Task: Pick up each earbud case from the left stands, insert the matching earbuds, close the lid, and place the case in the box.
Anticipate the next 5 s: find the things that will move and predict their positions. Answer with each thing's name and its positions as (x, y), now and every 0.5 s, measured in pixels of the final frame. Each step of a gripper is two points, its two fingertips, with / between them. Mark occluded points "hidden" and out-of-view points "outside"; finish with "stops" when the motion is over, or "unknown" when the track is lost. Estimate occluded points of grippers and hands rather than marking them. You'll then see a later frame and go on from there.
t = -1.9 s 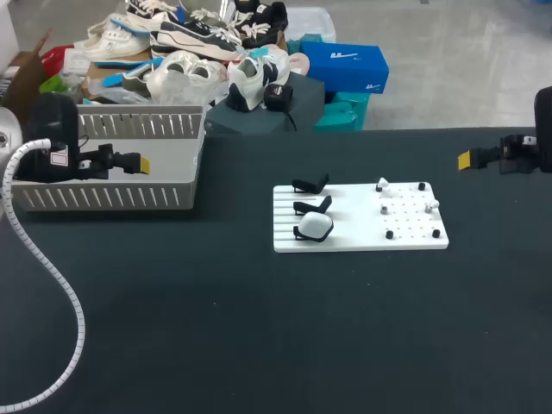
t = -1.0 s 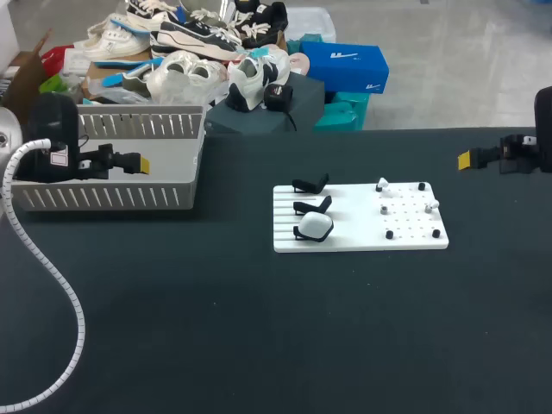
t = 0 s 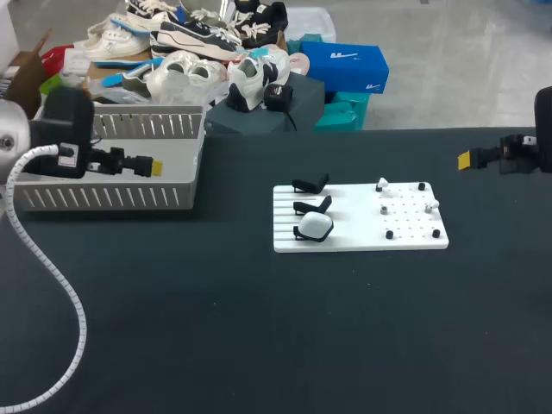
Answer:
robot's left gripper: (122, 164)/(160, 170) (145, 158)/(171, 186) (179, 172)/(184, 212) (212, 191)/(216, 231) (251, 200)/(254, 240) (284, 200)/(287, 238) (295, 201)/(301, 240) (299, 209)/(307, 246) (305, 211)/(311, 247) (307, 215)/(310, 245) (310, 220)/(313, 238)

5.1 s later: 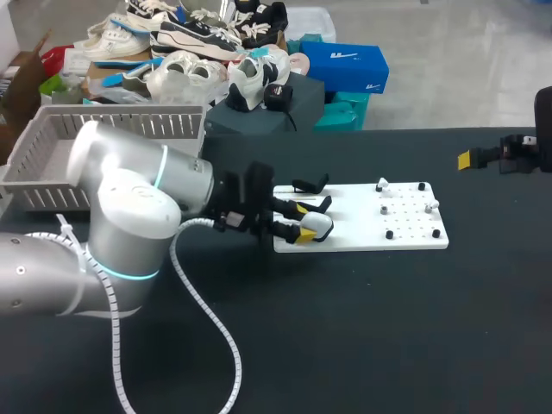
white earbud case: (315, 225) (315, 224) (316, 216) (313, 199) (317, 185) (328, 182) (339, 184) (342, 182) (347, 182) (354, 186) (352, 190)
robot's left gripper: (310, 221)/(313, 237) (311, 224)/(313, 234) (314, 218)/(315, 228) (312, 196)/(314, 205) (310, 189)/(312, 199) (333, 179)/(337, 190) (337, 183)/(341, 194) (339, 191)/(342, 203) (348, 181)/(350, 195) (352, 188)/(354, 202) (351, 187)/(353, 202)
robot's right gripper: (463, 164)/(500, 168) (463, 164)/(500, 168) (463, 164)/(500, 168) (459, 166)/(497, 167) (412, 173)/(445, 166) (371, 190)/(400, 181) (358, 188)/(386, 178) (368, 179)/(397, 171) (406, 202)/(441, 192) (421, 210)/(459, 200) (423, 213)/(461, 202)

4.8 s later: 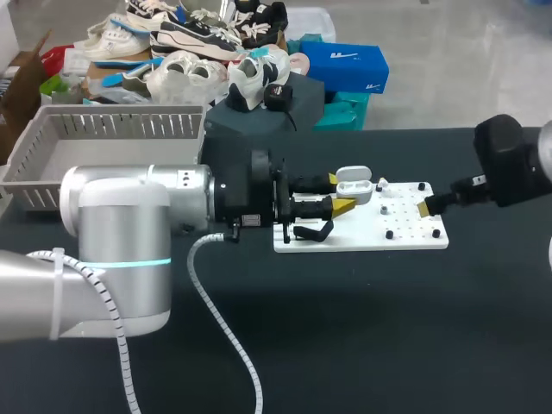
robot's left gripper: (352, 188)/(354, 201) (348, 194)/(349, 209) stops
robot's right gripper: (423, 211)/(461, 201) (423, 215)/(461, 205) (439, 216)/(479, 201) (436, 218)/(477, 198) (417, 212)/(454, 190) (426, 208)/(445, 196) (428, 218)/(448, 204) (434, 211)/(450, 199) (429, 213)/(444, 202) stops

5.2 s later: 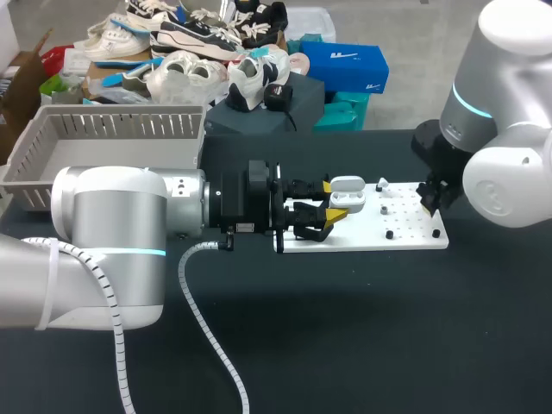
white earbud: hidden hidden hidden hidden hidden hidden (437, 205) (413, 198) (387, 183) (361, 182) (347, 184)
robot's right gripper: (431, 212)/(443, 205) (433, 211)/(440, 206) (432, 207)/(438, 204) (417, 192)/(423, 188) (425, 193)/(431, 190) (434, 198)/(442, 195) (435, 211)/(445, 212) (410, 206)/(420, 209) (385, 181)/(393, 186) (361, 188)/(370, 193) (350, 187)/(358, 192)

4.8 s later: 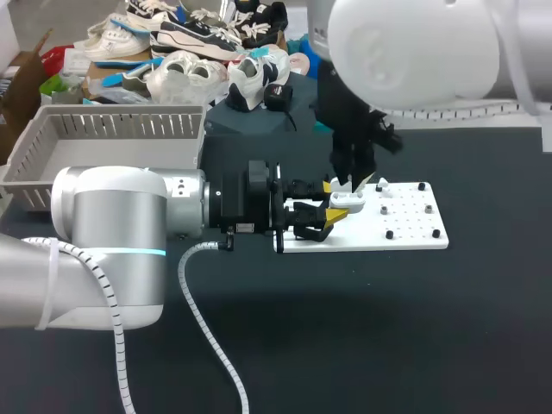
white earbud: (348, 183) (345, 185) (349, 188) (354, 191) (354, 191) (353, 192) (352, 193) stops
robot's right gripper: (350, 186)/(358, 191) (347, 187)/(355, 192) (351, 190)/(359, 195) (357, 194)/(365, 199) (356, 193)/(364, 198) (355, 193)/(363, 198) (354, 193)/(362, 198) stops

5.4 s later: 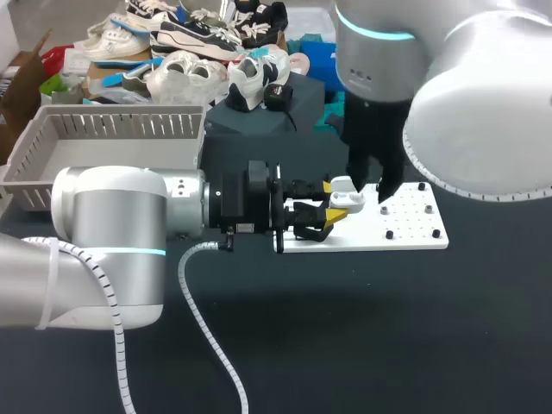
white earbud: hidden (383, 183) (383, 183) (383, 183) (383, 183) (383, 183) (383, 183) (383, 183) (383, 183) (386, 177) (388, 166)
robot's right gripper: (367, 191)/(384, 200) (431, 202)/(458, 207) (423, 187)/(448, 190) (395, 169)/(418, 173) (388, 179)/(409, 185) (379, 182)/(400, 189) (380, 187)/(399, 194) (377, 186)/(396, 193) (380, 188)/(390, 192) (380, 186)/(387, 188) (403, 167)/(411, 170)

